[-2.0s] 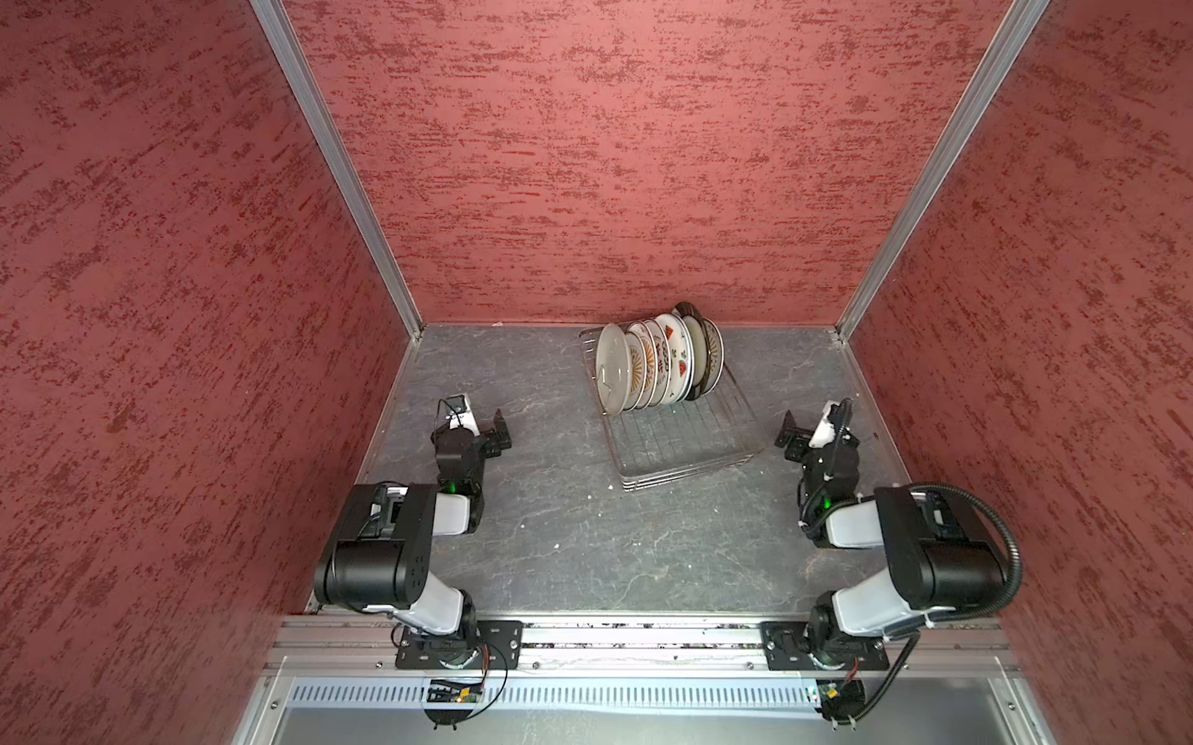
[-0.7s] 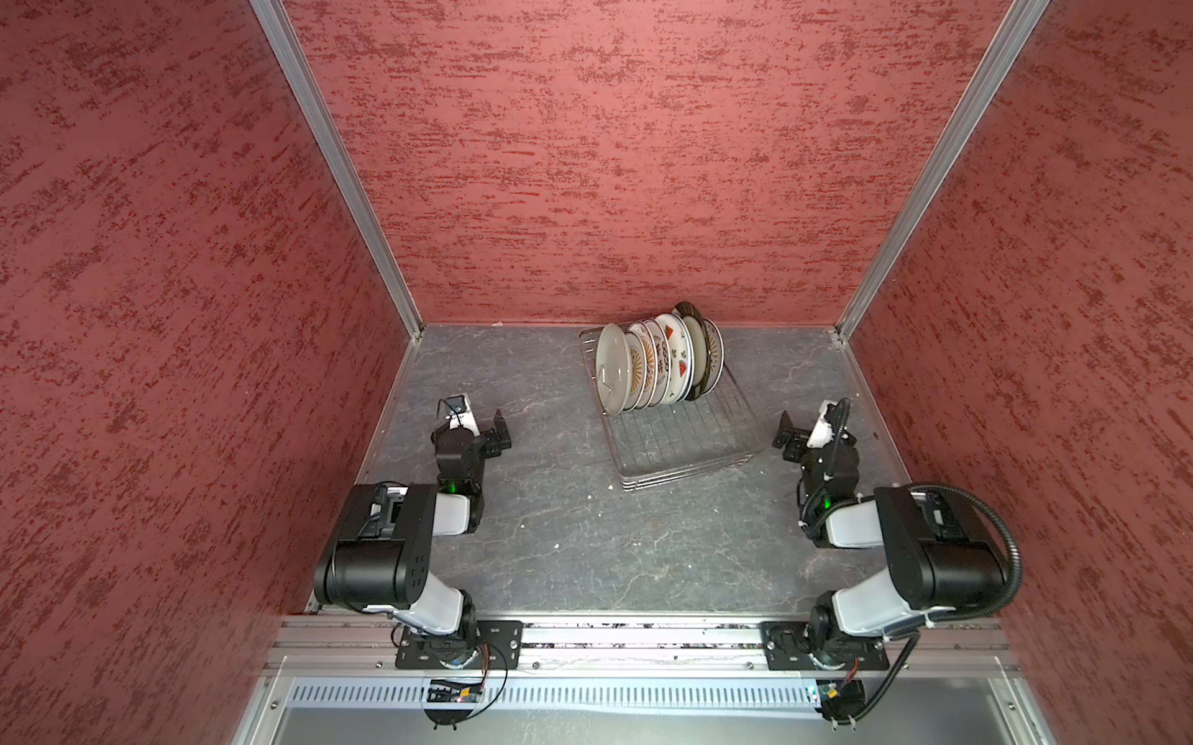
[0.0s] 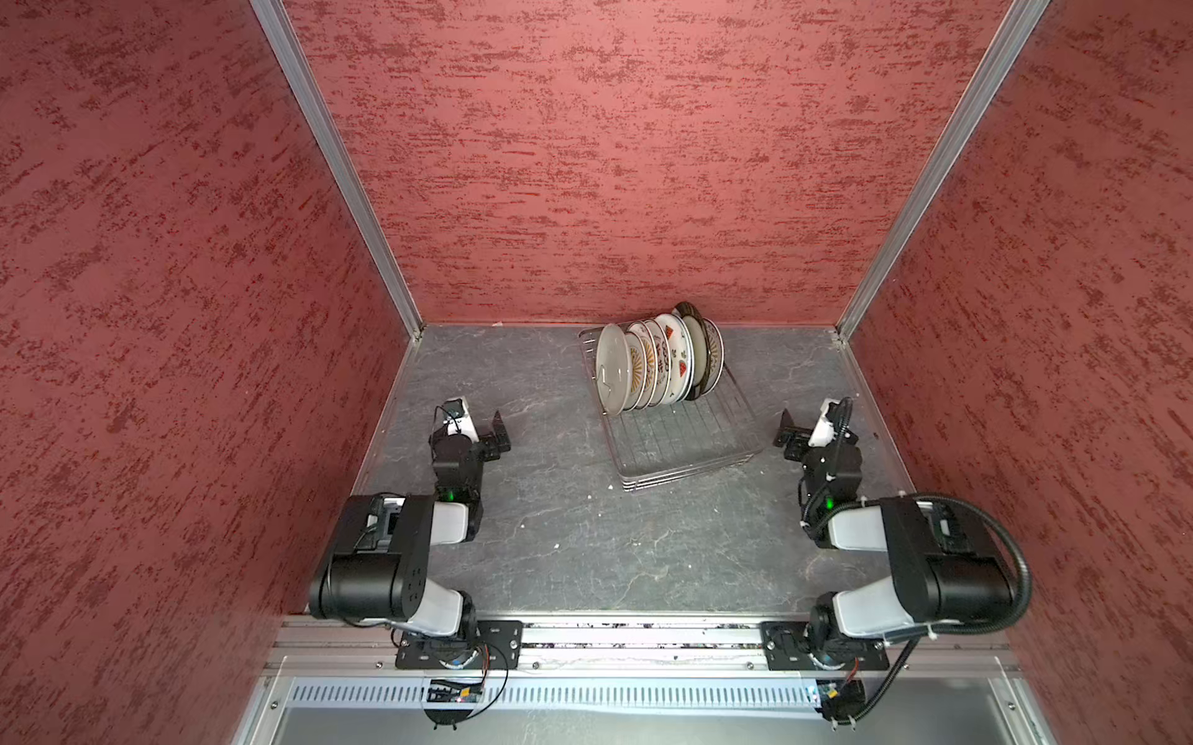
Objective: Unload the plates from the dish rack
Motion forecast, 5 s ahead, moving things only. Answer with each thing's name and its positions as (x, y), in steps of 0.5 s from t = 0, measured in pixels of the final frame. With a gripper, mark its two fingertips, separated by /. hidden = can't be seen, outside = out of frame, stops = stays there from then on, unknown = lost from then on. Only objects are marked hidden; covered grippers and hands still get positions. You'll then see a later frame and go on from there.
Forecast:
robot's left gripper: (452, 421)/(497, 413) (450, 397)/(496, 391) (488, 417)/(511, 410) (536, 402)/(563, 402) (579, 393)/(612, 398) (594, 394)/(629, 397) (596, 393)/(631, 395) (594, 393)/(630, 395) stops
robot's right gripper: (784, 411)/(830, 420) (801, 387)/(845, 397) (799, 386)/(826, 392) (765, 354)/(791, 362) (726, 334)/(756, 338) (709, 327)/(730, 329) (700, 338)/(715, 339) stops

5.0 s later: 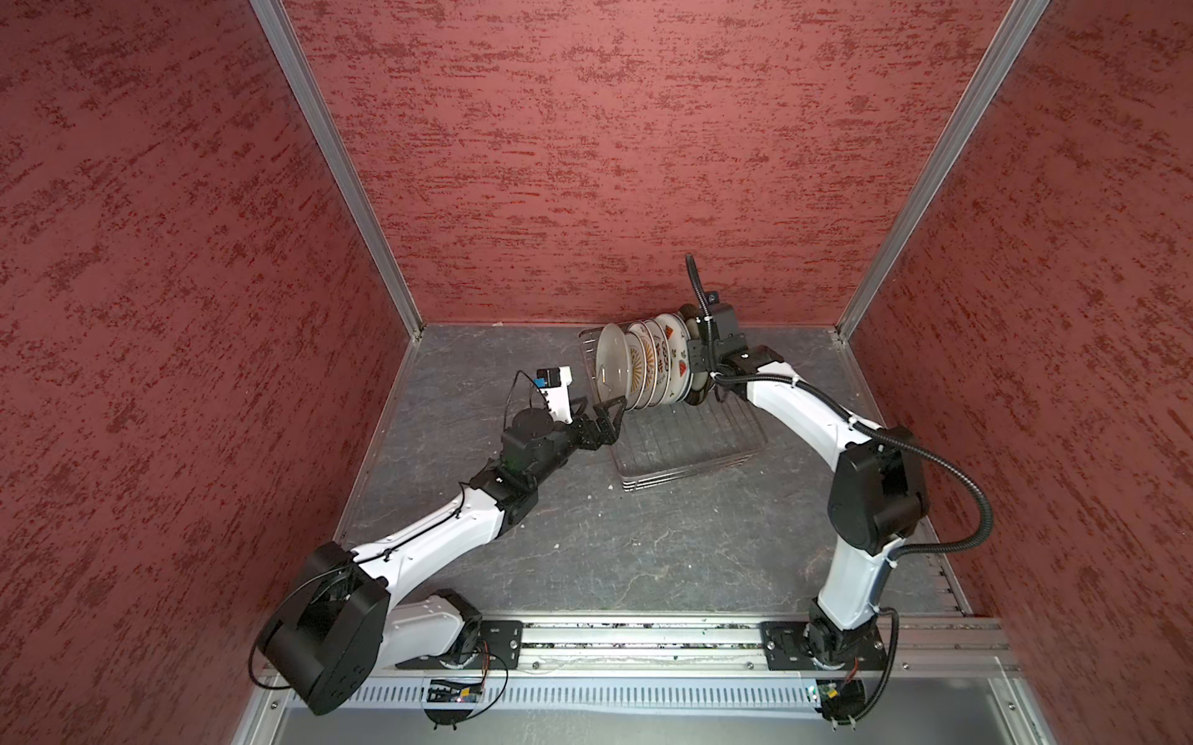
cream plate with dark striped rim: (695, 356) (709, 362) (731, 377) (743, 403) (720, 432) (690, 446) (682, 442) (675, 440) (670, 438) (663, 436) (647, 436)
robot's left gripper: (588, 399)/(624, 399) (584, 399)/(620, 400) (581, 409)/(618, 410) (581, 433)/(614, 439) (594, 452)/(620, 465) (605, 467)/(631, 475) (617, 455)/(636, 454) (618, 449)/(637, 441) (630, 448)/(637, 443) (631, 441)/(633, 440) (615, 443)/(617, 442)
robot's right gripper: (707, 343)/(713, 342) (722, 346)/(728, 345) (749, 362)/(756, 362) (776, 396)/(782, 397) (758, 428)/(763, 428) (719, 446)/(722, 447) (713, 442)/(714, 445) (705, 441)/(707, 444) (701, 441)/(702, 443) (700, 436)/(701, 439) (681, 419)/(687, 432)

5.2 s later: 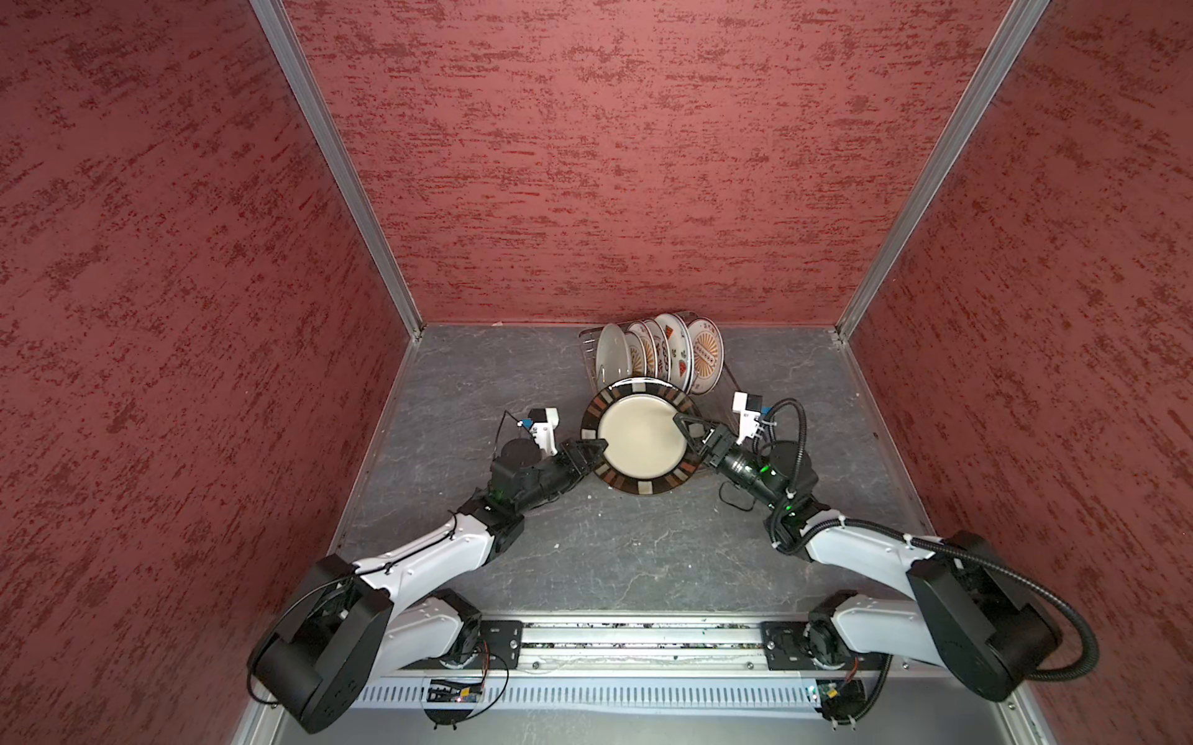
cream plate with dark striped rim: (641, 436) (596, 425) (542, 412) (527, 417) (512, 422) (500, 424) (503, 412) stops
robot's left gripper: (605, 443)/(606, 442) (560, 437)/(561, 435) (512, 434)/(512, 432) (488, 450)/(489, 447) (484, 455)/(484, 451) (479, 449)/(479, 445) (481, 437)/(482, 428) (478, 435)/(480, 421) (472, 438)/(475, 417) (457, 447)/(464, 408) (453, 459)/(467, 420)
robot's right gripper: (675, 417)/(680, 428) (678, 414)/(684, 418) (632, 416)/(656, 406) (593, 440)/(625, 422) (574, 449)/(605, 427) (569, 451)/(599, 430) (567, 449)/(597, 428) (567, 450)/(597, 429) (568, 450)/(598, 429) (582, 452)/(612, 430) (618, 434)/(653, 419)

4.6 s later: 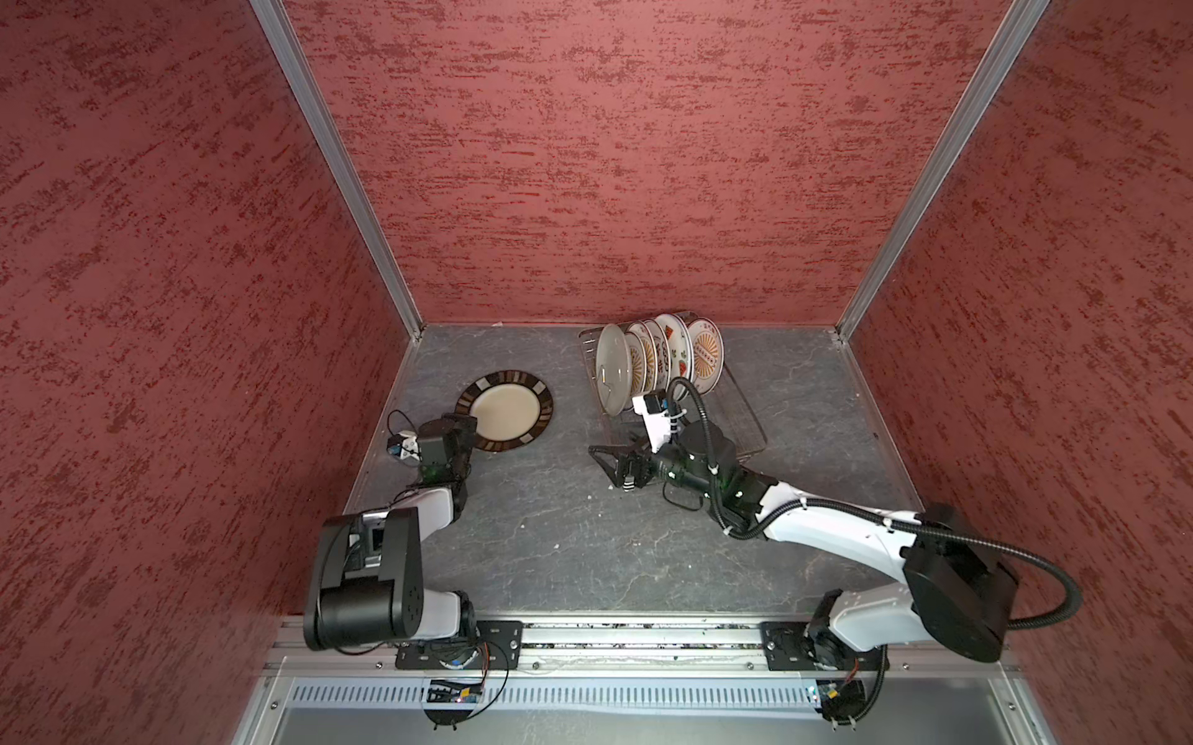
robot's left gripper: (453, 452)/(461, 412) (464, 457)/(482, 422) (522, 458)/(549, 447) (536, 455)/(562, 455) (548, 456)/(573, 462) stops
robot's right gripper: (590, 449)/(620, 428) (632, 428)/(668, 415) (674, 412)/(713, 408) (656, 384)/(697, 384) (632, 363)/(662, 362) (623, 362)/(641, 361) (624, 364)/(636, 363) (625, 365)/(632, 364) (625, 364)/(631, 364) (625, 364)/(631, 363) (635, 361)/(642, 360)

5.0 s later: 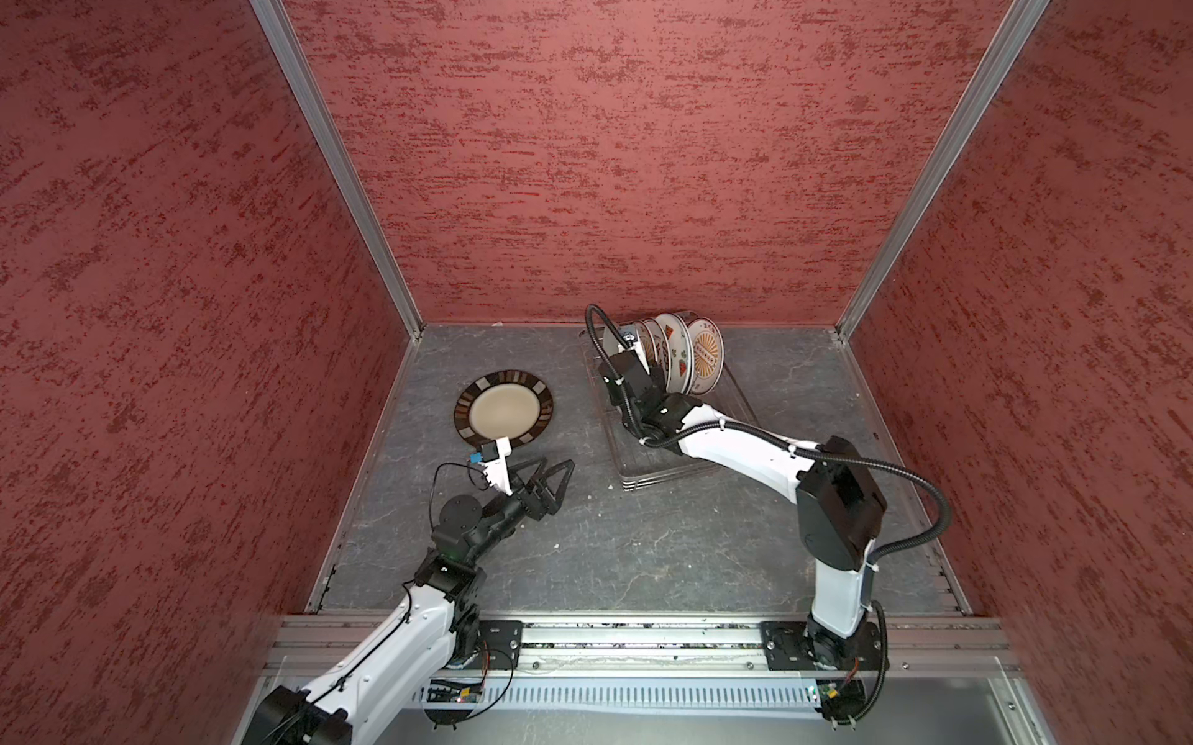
plain off-white plate: (617, 372) (634, 387) (646, 387) (648, 400) (648, 429) (652, 449) (643, 460) (642, 459) (641, 457) (635, 459) (620, 447)
robot's left gripper: (547, 458)/(572, 464) (545, 460)/(571, 463) (547, 461)/(572, 464) (548, 462)/(572, 464) (563, 468)/(582, 473) (583, 471)/(606, 472) (598, 462)/(610, 461) (605, 468)/(611, 468) (605, 468)/(608, 467) (599, 466)/(601, 465) (587, 458)/(590, 457)
robot's right gripper: (634, 361)/(641, 360) (654, 370)/(660, 369) (669, 369)/(674, 369) (685, 382)/(689, 382) (678, 410)/(680, 411) (686, 425)/(688, 426) (676, 434)/(677, 434) (674, 433)/(676, 433) (673, 432)/(674, 431) (659, 427)/(666, 425) (657, 426)/(669, 424)

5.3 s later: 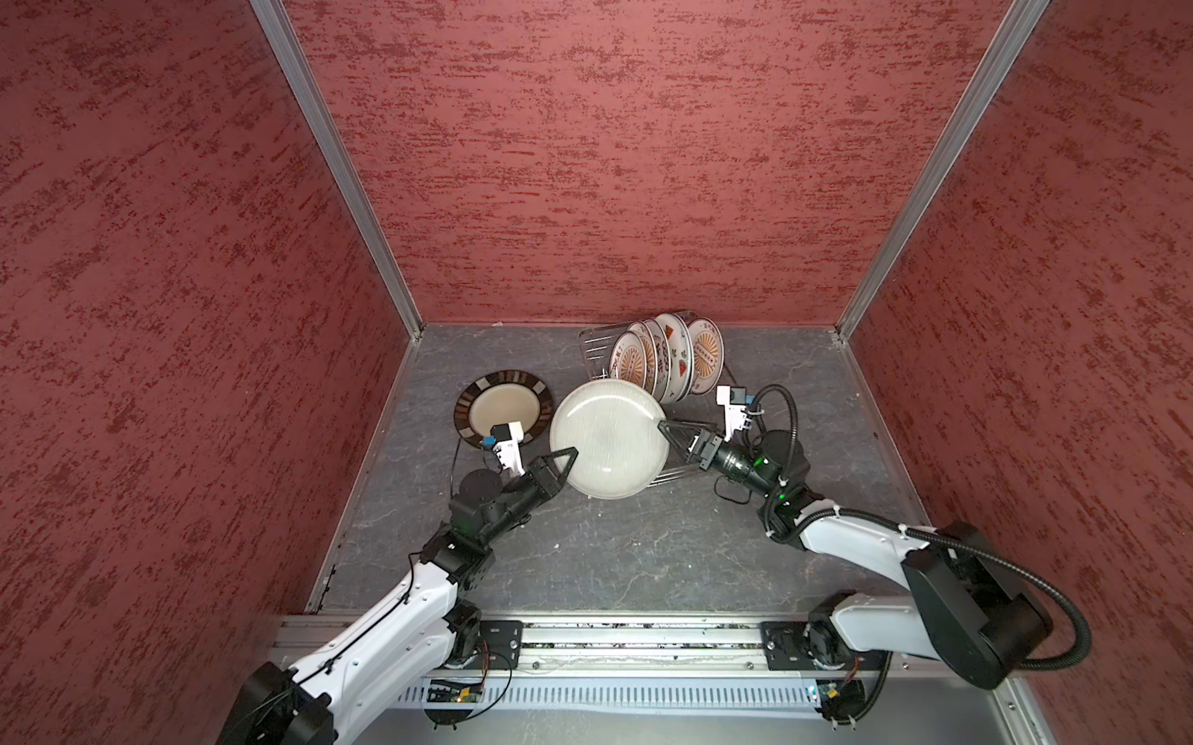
plain off-white plate: (610, 438) (578, 425) (537, 411) (514, 410) (500, 415) stops
robot's left gripper: (574, 452)/(575, 450) (545, 441)/(547, 439) (510, 434)/(511, 431) (490, 436)/(491, 433) (478, 441)/(479, 438) (476, 434)/(477, 430) (476, 429)/(477, 425) (477, 430)/(479, 427) (477, 431)/(481, 420) stops
robot's right gripper: (659, 424)/(672, 421) (650, 434)/(665, 427) (612, 443)/(633, 426) (580, 430)/(610, 414) (554, 436)/(586, 418) (546, 440)/(579, 423) stops

